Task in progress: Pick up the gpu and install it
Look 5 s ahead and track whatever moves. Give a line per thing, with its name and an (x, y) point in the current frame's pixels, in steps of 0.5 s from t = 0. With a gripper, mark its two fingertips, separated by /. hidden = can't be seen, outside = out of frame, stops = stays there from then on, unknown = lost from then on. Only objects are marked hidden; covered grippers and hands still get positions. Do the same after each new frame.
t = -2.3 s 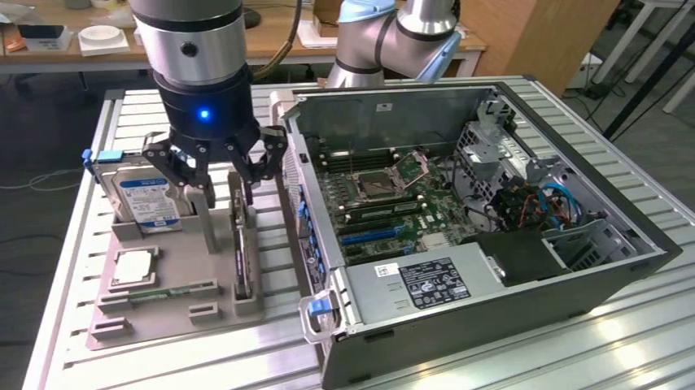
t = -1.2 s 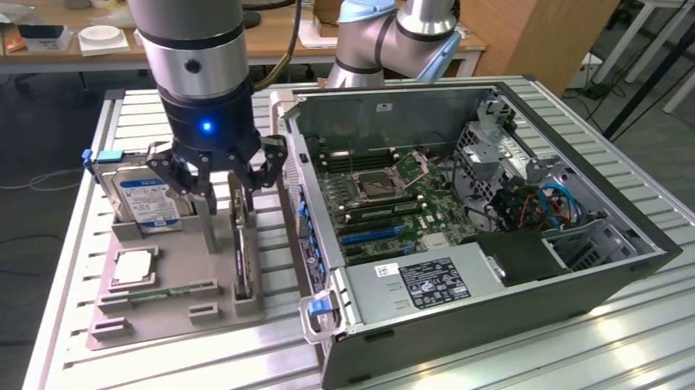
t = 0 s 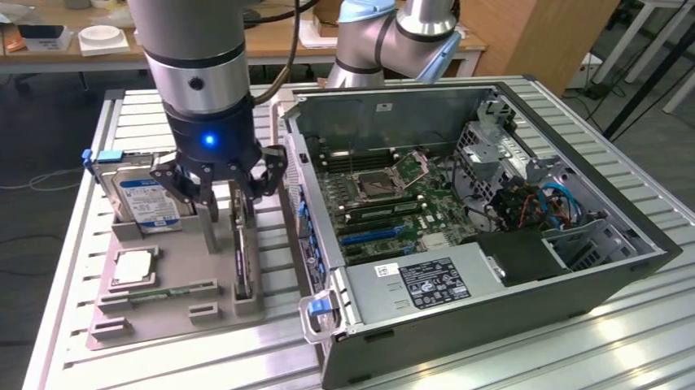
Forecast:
gripper: (251, 215)/(218, 218) (251, 218)/(218, 221) (251, 221)/(219, 224) (252, 224)/(220, 227) (252, 226)/(220, 230) (252, 230)/(221, 233) (253, 233)/(222, 236) (253, 235)/(223, 239) (254, 238)/(223, 242) (254, 241)/(224, 245) (254, 244)/(224, 247)

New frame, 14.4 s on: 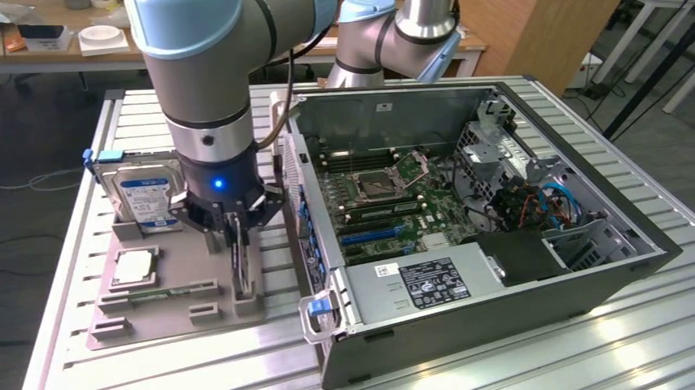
graphics card: (239, 237) (237, 233) (236, 230) (235, 225) (234, 221) (233, 216) (233, 213) (232, 212) (232, 212) (232, 211) (230, 207)
gripper: (245, 240)/(232, 242) (244, 237)/(232, 238) (244, 232)/(231, 234) (243, 227)/(230, 229) (242, 223)/(229, 224) (242, 217)/(228, 219) (241, 214)/(227, 216) (241, 214)/(227, 216) (241, 214)/(227, 216) (241, 213)/(227, 215) (240, 208)/(226, 209)

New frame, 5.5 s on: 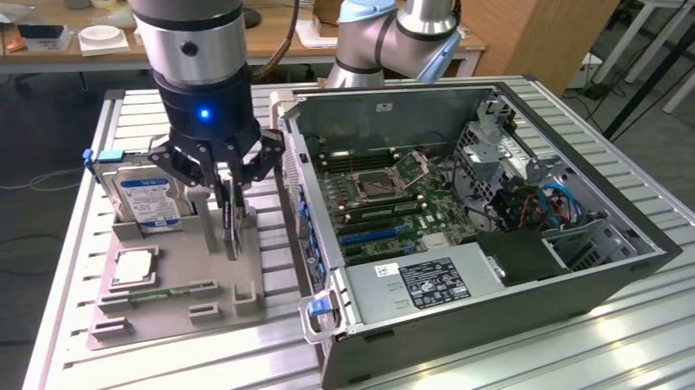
graphics card: (229, 200) (228, 195) (227, 188) (226, 181) (225, 174) (223, 168) (222, 163) (221, 157) (220, 151) (219, 145) (217, 140)
gripper: (239, 202)/(225, 203) (238, 196)/(223, 197) (237, 189)/(222, 191) (236, 183)/(221, 184) (235, 176)/(219, 177) (234, 169)/(218, 171) (233, 163)/(217, 165) (232, 158)/(216, 159) (231, 152)/(215, 153) (230, 146)/(213, 147) (229, 140)/(212, 141)

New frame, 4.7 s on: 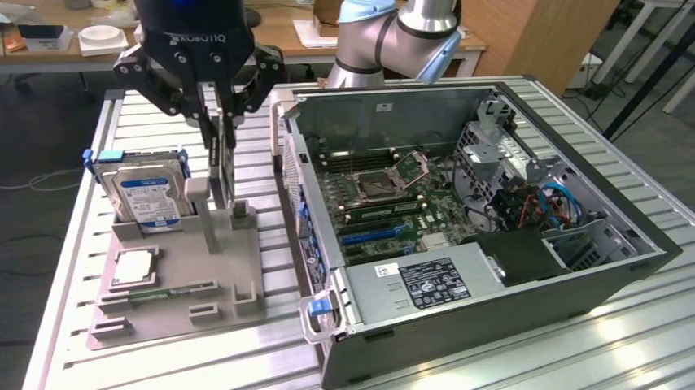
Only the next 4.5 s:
graphics card: (218, 143) (217, 138) (216, 132) (217, 131) (219, 131) (221, 130) (223, 130) (226, 130) (230, 129) (235, 129)
gripper: (230, 144)/(213, 145) (229, 138)/(212, 139) (228, 132)/(210, 133) (228, 130)/(210, 131) (228, 130)/(210, 131) (228, 130)/(210, 131) (232, 130)/(215, 131) (237, 130)/(219, 130) (241, 129)/(223, 130) (245, 129)/(228, 130)

